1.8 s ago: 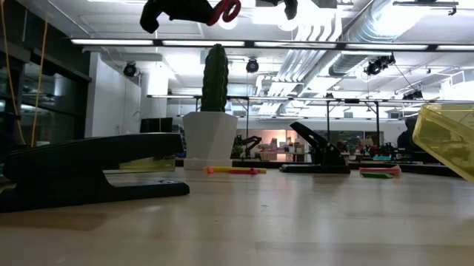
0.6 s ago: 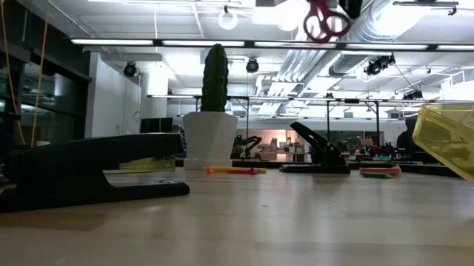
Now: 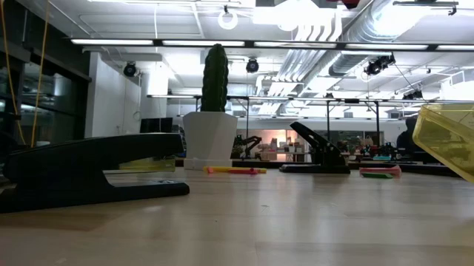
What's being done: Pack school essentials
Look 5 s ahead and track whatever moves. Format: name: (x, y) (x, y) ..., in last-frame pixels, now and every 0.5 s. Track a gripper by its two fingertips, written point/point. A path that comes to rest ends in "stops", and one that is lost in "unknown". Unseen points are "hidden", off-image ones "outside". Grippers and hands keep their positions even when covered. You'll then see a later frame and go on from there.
red-handled scissors: (348, 2) hidden hidden (461, 114) hidden hidden hidden hidden hidden hidden hidden
translucent yellow pencil case: (450, 139) (450, 139) (449, 141) (447, 145) (443, 158) (440, 168) stops
robot's right gripper: outside outside outside outside outside (433, 75)/(425, 81) (301, 20)/(301, 28) outside outside stops

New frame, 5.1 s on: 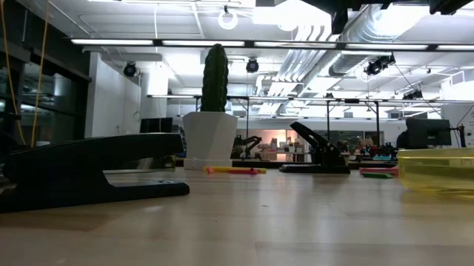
blue-handled scissors: hidden hidden hidden hidden hidden hidden hidden (170, 38) (187, 22) (198, 17) (213, 19)
robot's left gripper: outside (152, 50)/(163, 45) (134, 114)/(149, 116) (125, 147)/(140, 152) (128, 157)/(142, 160) (137, 159)/(140, 160) (148, 136)/(148, 136) outside outside outside outside
robot's right gripper: outside outside outside outside/(292, 0) outside/(292, 1) outside/(292, 2) outside/(292, 2) outside/(292, 2) outside/(292, 0) outside (264, 9)/(265, 16)

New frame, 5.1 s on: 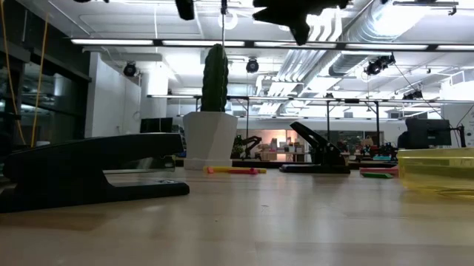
blue-handled scissors: (224, 16) (227, 20) (229, 21) (228, 21) (231, 21) (252, 12) hidden hidden hidden (443, 13) (446, 55)
robot's right gripper: (253, 7)/(253, 18) (224, 6)/(230, 29) outside/(221, 10) outside/(220, 4) outside/(220, 3) outside outside outside outside outside/(367, 11) outside

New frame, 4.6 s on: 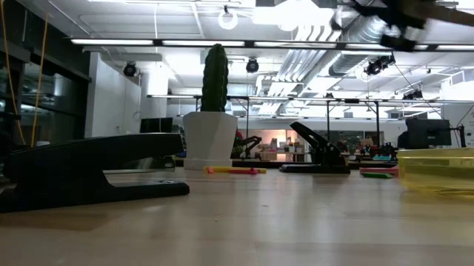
blue-handled scissors: (443, 13) (447, 61) (451, 109) (455, 143) (452, 162) (450, 180) stops
robot's right gripper: (400, 8)/(394, 27) outside outside outside outside outside outside (351, 19)/(351, 47) outside outside (354, 95)/(364, 106)

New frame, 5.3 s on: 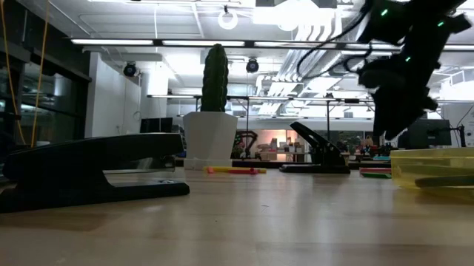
green eraser: (377, 175) (377, 175) (376, 175) (376, 175) (331, 104) (298, 30) (288, 3) (285, 4) (323, 28) (469, 115) hidden
robot's right gripper: (376, 137)/(387, 140) (372, 170)/(384, 170) (375, 181)/(384, 179) (378, 181)/(383, 180) (343, 122)/(345, 126) outside/(288, 8) outside/(288, 2) outside/(285, 6) (297, 5)/(294, 16) outside outside

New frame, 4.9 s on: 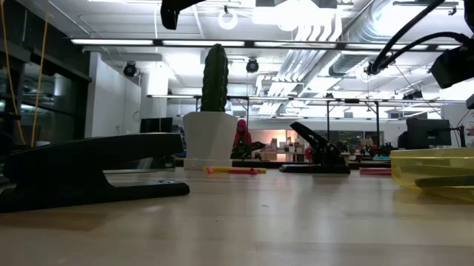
robot's left gripper: outside outside outside outside outside outside outside outside (213, 111)/(223, 107) (202, 156)/(215, 155) (205, 165)/(215, 165)
robot's right gripper: outside outside outside outside (284, 38)/(283, 56) outside outside outside outside/(257, 4) outside/(258, 8) outside/(258, 9)

